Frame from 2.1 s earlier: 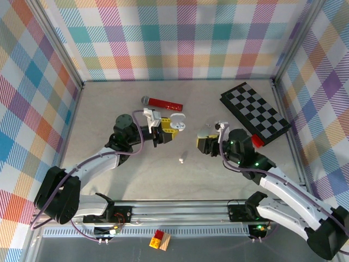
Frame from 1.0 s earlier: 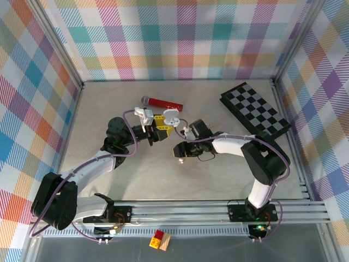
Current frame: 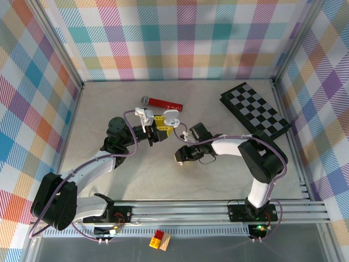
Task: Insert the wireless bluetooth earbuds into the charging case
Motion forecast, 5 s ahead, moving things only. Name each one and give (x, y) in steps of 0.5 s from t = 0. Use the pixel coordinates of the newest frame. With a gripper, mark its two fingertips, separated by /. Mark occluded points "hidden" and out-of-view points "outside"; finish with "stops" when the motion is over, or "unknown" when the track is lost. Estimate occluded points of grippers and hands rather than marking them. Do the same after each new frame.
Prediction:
white oval charging case: (171, 118) (171, 118) (171, 118) (168, 117) (171, 119) (178, 123) (183, 127) (186, 129) stops
white earbud: (181, 163) (180, 164) (180, 165) hidden hidden hidden (187, 129) hidden hidden hidden (189, 132)
robot's left gripper: (170, 121)/(172, 127) (170, 121)/(172, 127) (169, 121)/(172, 127) (167, 120)/(170, 126) (167, 119)/(171, 125) (175, 126)/(179, 132) (185, 130)/(188, 136) stops
robot's right gripper: (175, 160)/(180, 159) (177, 163)/(180, 162) (178, 163)/(180, 163) (185, 156)/(187, 155) (194, 139)/(196, 138) (192, 131)/(195, 130) (188, 129)/(190, 128) (188, 127)/(190, 127) (188, 129)/(190, 128) (187, 129)/(190, 128) (193, 125)/(201, 124)

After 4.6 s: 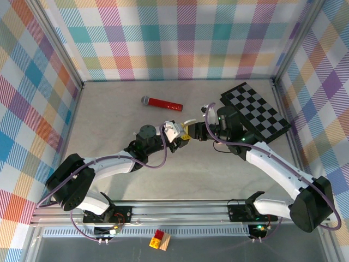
robot's left gripper: (187, 128)/(191, 135) (187, 129)/(190, 136) (187, 133)/(190, 140) (188, 131)/(191, 138) (189, 126)/(193, 133) (190, 123)/(194, 130) (189, 121)/(195, 131) (183, 121)/(194, 139) (162, 123)/(175, 137) (149, 118)/(165, 127) (146, 118)/(162, 123)
robot's right gripper: (187, 128)/(191, 127) (194, 123)/(202, 122) (187, 120)/(194, 120) (190, 123)/(197, 123) (191, 122)/(196, 126) (191, 119)/(193, 122) (192, 119)/(193, 121) (195, 122)/(197, 124) (189, 123)/(191, 125) (184, 119)/(188, 121) (188, 108)/(199, 110)

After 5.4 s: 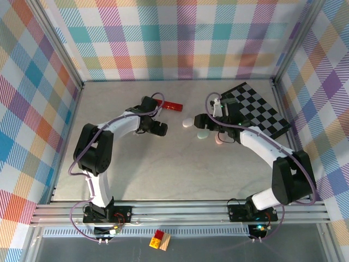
round lilac charging case: (158, 131) hidden hidden hidden hidden (193, 135) (194, 134) (198, 132) stops
robot's left gripper: (148, 127)/(163, 131) (152, 129)/(164, 134) (156, 130)/(163, 134) (164, 126)/(172, 132) (183, 129)/(188, 139) (188, 132)/(192, 142) (188, 133)/(192, 143) (187, 128)/(194, 144) (182, 121)/(193, 136) (197, 130)/(198, 142) (199, 135)/(199, 142)
robot's right gripper: (195, 121)/(206, 122) (196, 123)/(207, 124) (196, 123)/(207, 124) (198, 125)/(208, 125) (194, 133)/(201, 133) (192, 135)/(196, 135) (190, 135)/(192, 136) (193, 133)/(194, 133) (206, 126)/(207, 125) (201, 132)/(202, 130) (200, 133)/(201, 131)

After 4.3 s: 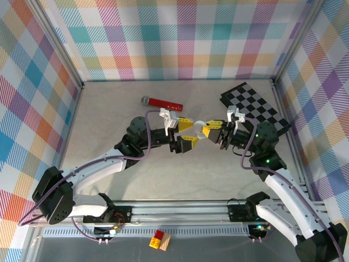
round lilac charging case: (200, 128) (199, 130) (197, 132) (196, 133) (197, 133) (197, 132) (197, 132) (197, 132) (196, 132) (194, 132) (190, 133)
robot's left gripper: (193, 125)/(198, 138) (199, 134)/(199, 143) (199, 135)/(199, 141) (199, 134)/(199, 140) (199, 132)/(199, 139) (199, 133)/(199, 139) (199, 132)/(199, 137) (198, 132)/(198, 137) (198, 132)/(198, 135) (195, 135)/(196, 138) (187, 135)/(187, 138)
robot's right gripper: (204, 127)/(204, 125) (201, 133)/(201, 131) (200, 134)/(201, 132) (201, 134)/(201, 132) (201, 133)/(201, 131) (201, 133)/(201, 131) (201, 132)/(202, 130) (201, 132)/(202, 131) (200, 132)/(202, 124) (200, 123)/(206, 116) (210, 113)/(219, 111)

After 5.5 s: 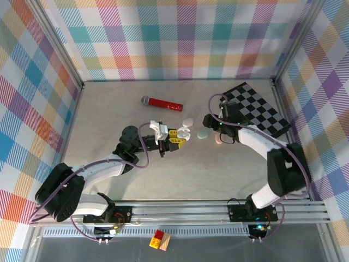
round lilac charging case: (184, 134) (183, 134) (183, 134) (182, 135) (180, 135) (178, 136) (178, 137) (178, 137) (179, 136) (182, 131) (185, 127)
robot's left gripper: (184, 136)/(185, 139) (184, 136)/(184, 140) (184, 137)/(184, 140) (183, 138)/(184, 141) (179, 137)/(180, 140) (179, 139)/(179, 142) (178, 139)/(179, 142) (178, 139)/(179, 142) (178, 139)/(179, 142) (178, 134)/(180, 137) (185, 130)/(187, 133)
robot's right gripper: (206, 121)/(216, 124) (202, 122)/(210, 127) (201, 120)/(209, 125) (200, 117)/(207, 119) (202, 114)/(210, 113) (203, 123)/(209, 119) (203, 122)/(207, 119) (204, 122)/(206, 121) (202, 122)/(205, 121) (202, 119)/(204, 118) (201, 117)/(202, 117)

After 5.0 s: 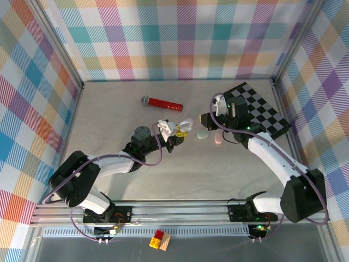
round lilac charging case: (185, 127) (187, 125) (189, 123) (191, 122) (191, 121) (191, 121) (190, 120) (184, 117) (157, 108) (129, 99) (125, 99)
lilac earbud: hidden hidden hidden (194, 121) (194, 121) (194, 120) (192, 120) (185, 119) hidden hidden hidden
robot's left gripper: (185, 130)/(187, 133) (190, 126)/(192, 129) (193, 126)/(194, 128) (193, 125)/(195, 128) (193, 124)/(195, 126) (193, 123)/(195, 125) (193, 123)/(195, 126) (192, 122)/(194, 124) (157, 110)/(159, 111) (129, 101)/(131, 101) (126, 101)/(129, 102)
robot's right gripper: (201, 117)/(202, 117) (199, 119)/(201, 119) (197, 118)/(198, 118) (196, 119)/(197, 118) (195, 119)/(197, 118) (195, 118)/(196, 118) (196, 118)/(198, 118) (196, 121)/(202, 119) (180, 134)/(187, 130) (150, 138)/(156, 135) (138, 136)/(142, 134)

